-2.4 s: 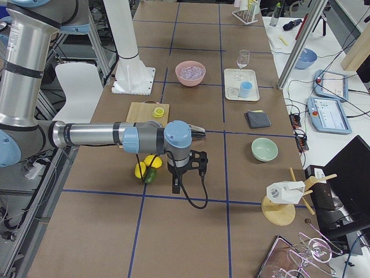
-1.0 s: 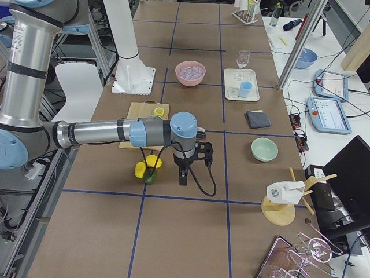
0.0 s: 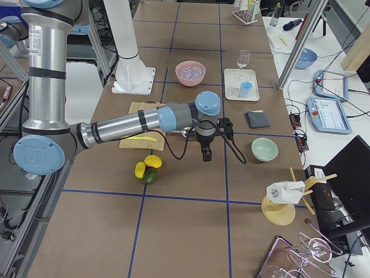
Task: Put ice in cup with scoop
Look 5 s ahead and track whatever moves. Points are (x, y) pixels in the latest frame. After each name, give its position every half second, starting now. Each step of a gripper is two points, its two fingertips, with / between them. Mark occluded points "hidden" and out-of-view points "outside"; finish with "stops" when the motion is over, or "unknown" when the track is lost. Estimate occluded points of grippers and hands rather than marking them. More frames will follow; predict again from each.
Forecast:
robot's left gripper: outside (218, 17)/(209, 19) (213, 40)/(202, 42) (205, 55)/(194, 56) (201, 64)/(189, 65) (201, 68)/(189, 68) stops
robot's right gripper: (201, 142)/(205, 160) (201, 135)/(206, 152) (203, 131)/(208, 147) (202, 126)/(208, 142) (200, 119)/(205, 135) (191, 110)/(193, 124) (173, 114)/(173, 128) (168, 124)/(167, 137) (167, 126)/(167, 135) stops

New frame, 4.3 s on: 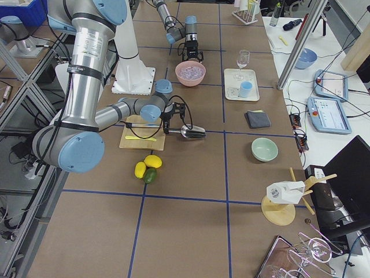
metal scoop: (191, 132) (192, 131) (193, 130) (194, 129) (196, 119) (197, 105) (195, 89) (191, 74) (188, 68) (185, 70) (183, 71)
robot's right gripper: (168, 125)/(167, 133) (168, 128)/(167, 134) (167, 130)/(167, 134) (170, 129)/(170, 132) (173, 121)/(173, 123) (178, 110)/(180, 112) (177, 94)/(179, 96) (172, 74)/(174, 76) (172, 70)/(174, 71) stops

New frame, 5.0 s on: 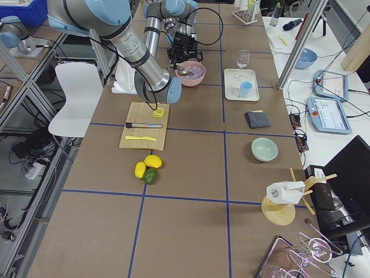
metal scoop: (183, 71) (184, 72) (184, 73) (185, 74) (188, 74) (189, 73) (191, 73) (191, 70) (197, 66) (205, 61) (216, 66)
robot's right gripper: (171, 69)/(174, 70) (170, 70)/(173, 71) (171, 73)/(174, 73) (174, 74)/(177, 75) (175, 77)/(178, 77) (176, 82)/(178, 83) (176, 86)/(178, 87) (177, 81)/(180, 82) (179, 76)/(182, 77) (187, 71)/(189, 73) (200, 66)/(201, 68)

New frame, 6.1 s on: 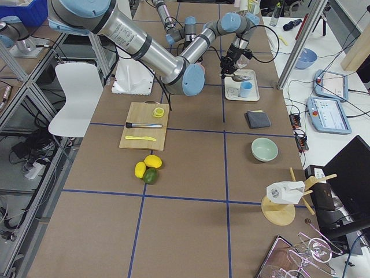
metal scoop: (239, 78) (237, 77) (237, 77) (237, 77) (235, 77) (234, 78) (235, 78) (235, 78) (234, 79) (229, 86) (226, 92)
robot's left gripper: (199, 67)/(187, 68) (199, 67)/(187, 68) (199, 68)/(187, 68) (199, 68)/(187, 68) (199, 68)/(187, 68) (199, 68)/(187, 68) (199, 68)/(187, 69) (199, 68)/(187, 68) (201, 66)/(190, 67) (211, 58)/(199, 60) (221, 46)/(209, 49)
robot's right gripper: (220, 77)/(222, 79) (219, 75)/(221, 77) (220, 76)/(222, 77) (221, 75)/(223, 77) (221, 76)/(223, 77) (219, 76)/(222, 77) (221, 76)/(223, 77) (220, 76)/(223, 78) (218, 80)/(220, 82) (208, 89)/(209, 91) (200, 96)/(201, 98)

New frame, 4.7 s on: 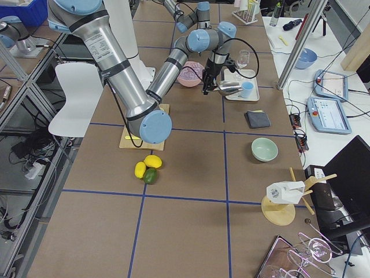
metal scoop: (227, 88) (224, 94) (222, 101) (219, 107) (217, 114) (215, 122) (209, 127) (201, 130) (195, 133) stops
robot's left gripper: (214, 54)/(202, 55) (226, 39)/(215, 42) (231, 17)/(222, 22) outside outside outside stops
robot's right gripper: (203, 92)/(204, 95) (198, 98)/(200, 101) (196, 106)/(197, 109) (193, 111)/(194, 114) (192, 115)/(193, 118) (191, 124)/(191, 127) (182, 125)/(182, 128) (174, 128)/(173, 131) (171, 131)/(171, 133) (170, 130)/(170, 133) (175, 123)/(175, 132)

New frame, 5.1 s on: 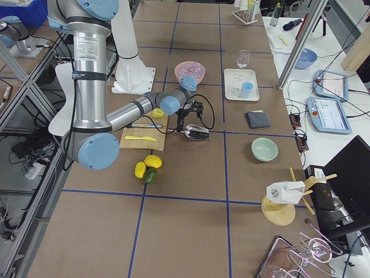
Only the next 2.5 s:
robot's right gripper: (179, 120)/(178, 131) (194, 126)/(194, 139) (198, 154)/(202, 170) (189, 172)/(191, 192) (186, 173)/(187, 193) (186, 173)/(187, 193)

